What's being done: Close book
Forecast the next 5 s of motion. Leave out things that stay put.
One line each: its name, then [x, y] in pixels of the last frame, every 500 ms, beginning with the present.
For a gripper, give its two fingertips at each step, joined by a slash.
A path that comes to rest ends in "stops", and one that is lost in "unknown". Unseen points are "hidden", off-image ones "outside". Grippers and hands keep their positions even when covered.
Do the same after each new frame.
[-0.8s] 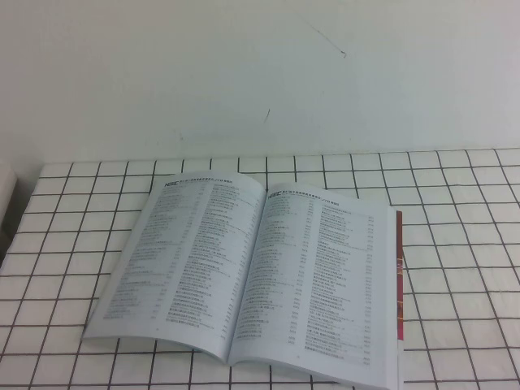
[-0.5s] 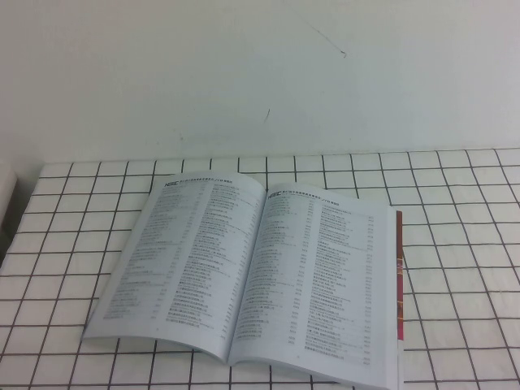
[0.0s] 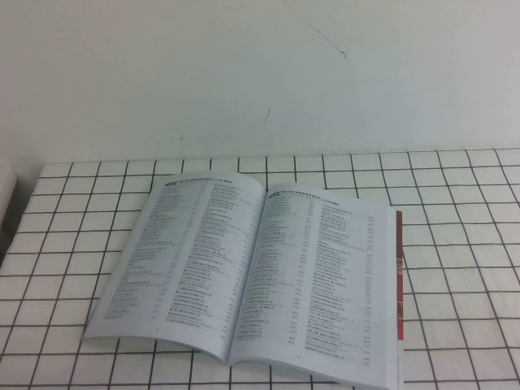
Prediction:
white HEEC catalogue book: [248, 275] [248, 275] [248, 275] [248, 275] [248, 275] [248, 275] [248, 275] [248, 275] [263, 273] [281, 274] [310, 282]
left gripper: outside outside outside outside outside outside [58, 255]/[58, 268] [102, 233]/[102, 244] [150, 254]/[149, 264] [187, 264]/[185, 275] [183, 238]/[179, 250]
right gripper: outside outside outside outside outside outside outside [366, 272]/[370, 296] [365, 281]/[366, 301] [373, 279]/[376, 300] [419, 229]/[442, 273]

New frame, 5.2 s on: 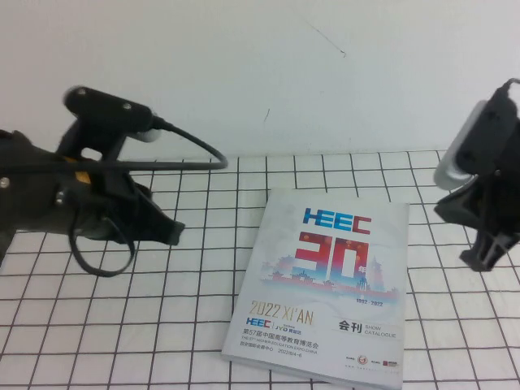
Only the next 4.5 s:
left gripper: [182, 227]/[177, 241] [72, 231]/[69, 248] [6, 288]/[11, 297] [10, 324]/[22, 331] [11, 327]/[24, 333] outside outside outside outside outside

